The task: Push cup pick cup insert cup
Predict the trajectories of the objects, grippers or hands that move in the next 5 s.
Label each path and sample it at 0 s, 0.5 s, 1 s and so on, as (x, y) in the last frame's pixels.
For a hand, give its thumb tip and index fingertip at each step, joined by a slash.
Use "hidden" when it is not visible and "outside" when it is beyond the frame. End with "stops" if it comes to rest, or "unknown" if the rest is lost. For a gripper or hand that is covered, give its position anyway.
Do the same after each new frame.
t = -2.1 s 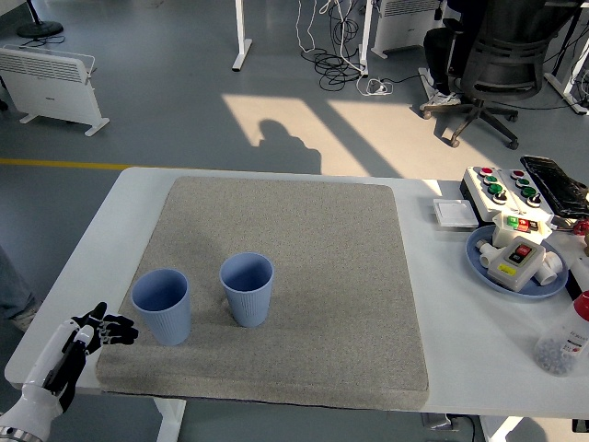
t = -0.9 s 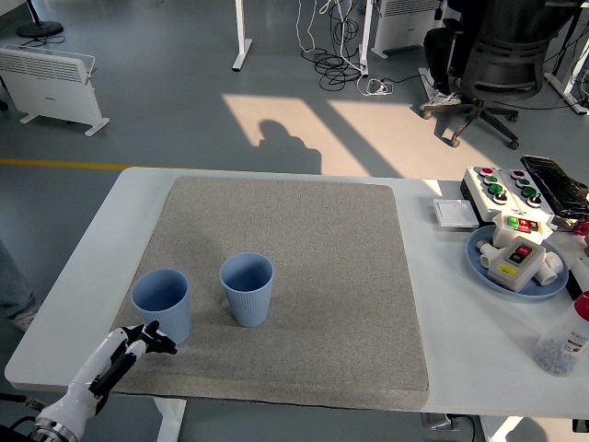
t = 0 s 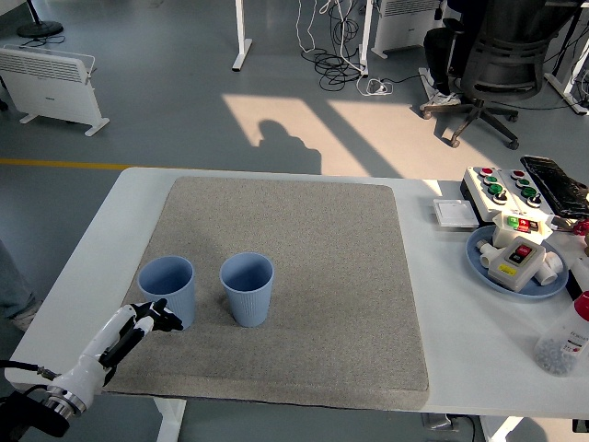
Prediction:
blue ribbed plastic cup: (168, 293) (176, 279) (180, 267) (182, 260) (183, 252) (184, 245) stops
white and black five-fingered robot hand: (164, 301)/(179, 320) (171, 283)/(189, 298) (175, 269)/(192, 284) (179, 262)/(197, 277) (178, 253)/(196, 269) (181, 244)/(199, 260) (175, 237)/(192, 252) (160, 236)/(175, 241) (202, 244)/(201, 199) (233, 282)/(253, 212) (248, 299)/(275, 231)

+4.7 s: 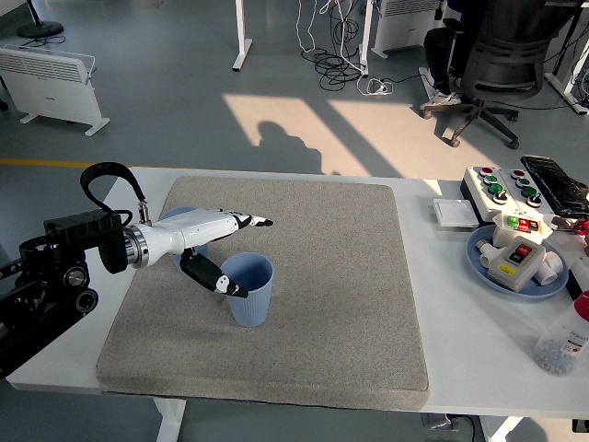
blue ribbed plastic cup: (248, 289) (248, 289) (247, 289) (244, 290) (235, 271) (207, 218) (175, 173) (174, 186) (173, 197) (179, 222) (183, 232)
white and black five-fingered robot hand: (247, 295)/(271, 223) (249, 302)/(277, 237) (250, 307)/(279, 252) (245, 304)/(272, 260) (235, 286)/(263, 240) (208, 233)/(234, 185) (178, 186)/(197, 137) (178, 198)/(195, 151) (177, 209)/(193, 164) (181, 216)/(191, 159) (182, 190)/(175, 123)

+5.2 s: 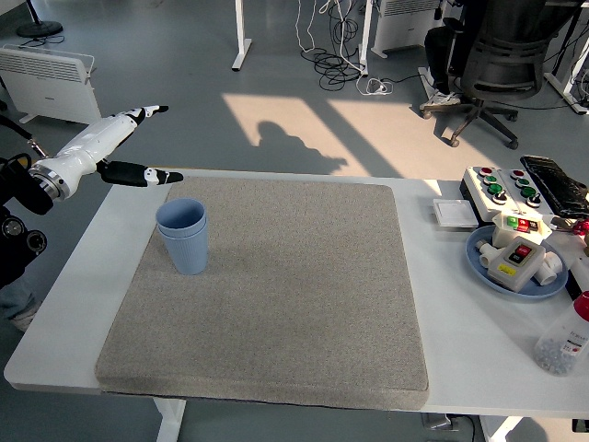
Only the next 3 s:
white and black five-fingered robot hand: (181, 177)/(168, 108) (118, 143)/(127, 128) (64, 180)/(95, 187) (38, 240)/(80, 245) (27, 239)/(68, 243) (22, 235)/(64, 237) (18, 235)/(61, 237)

